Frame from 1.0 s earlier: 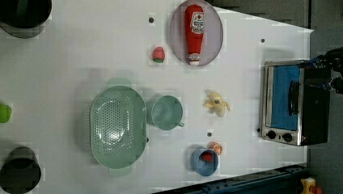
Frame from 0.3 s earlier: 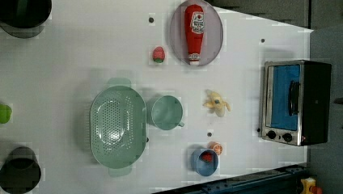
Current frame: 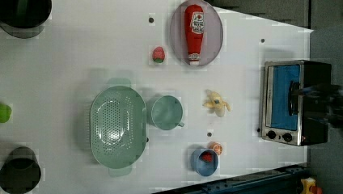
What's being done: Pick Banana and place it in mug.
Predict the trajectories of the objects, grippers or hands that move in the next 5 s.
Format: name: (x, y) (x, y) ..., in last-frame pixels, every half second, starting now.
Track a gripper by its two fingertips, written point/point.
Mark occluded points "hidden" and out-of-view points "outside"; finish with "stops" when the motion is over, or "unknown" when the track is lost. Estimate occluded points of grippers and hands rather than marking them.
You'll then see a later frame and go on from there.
peeled toy banana: (217, 103) (217, 103) (216, 103) (216, 103) (226, 104) (243, 104) (260, 104) (312, 104) (292, 109) (254, 111) (216, 113)
robot gripper: (293, 93)/(306, 114) (239, 103)/(256, 112) (222, 107)/(238, 110) (212, 106)/(223, 108) (219, 106)/(228, 107) (237, 108)/(244, 107) (254, 109)/(260, 108) (301, 109)/(307, 107) (283, 114)/(289, 112) (246, 115)/(251, 113) (208, 116)/(214, 114)

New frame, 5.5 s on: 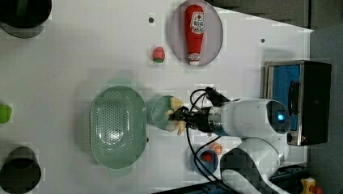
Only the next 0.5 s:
peeled toy banana: (176, 116) (167, 115)
robot gripper: (169, 117)/(175, 115) (171, 113)/(185, 117)

